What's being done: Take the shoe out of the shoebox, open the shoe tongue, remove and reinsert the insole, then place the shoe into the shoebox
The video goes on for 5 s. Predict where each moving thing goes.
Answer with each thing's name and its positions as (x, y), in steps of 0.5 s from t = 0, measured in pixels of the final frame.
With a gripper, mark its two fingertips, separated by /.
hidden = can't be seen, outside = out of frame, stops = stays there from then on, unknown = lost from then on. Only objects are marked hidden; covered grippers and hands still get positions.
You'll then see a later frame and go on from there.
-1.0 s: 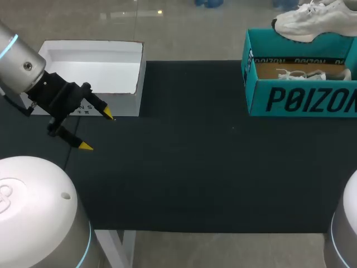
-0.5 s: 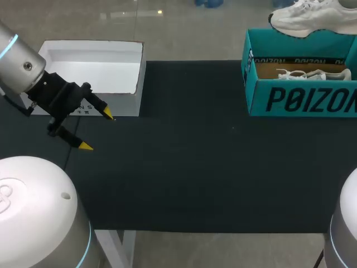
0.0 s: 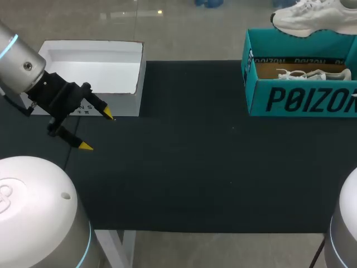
white sneaker: (321, 15) (321, 15) (321, 15) (321, 17) (318, 27) (316, 34) (314, 35) (313, 35) (312, 35) (311, 35) (308, 37)

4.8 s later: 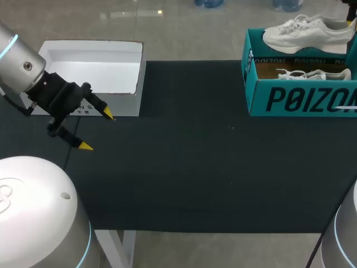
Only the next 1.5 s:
white sneaker: (310, 35) (306, 39) (304, 49) (305, 59)
right gripper: (350, 30)/(354, 31) (345, 33)/(350, 35) (343, 43)/(349, 45) (343, 55)/(348, 57)

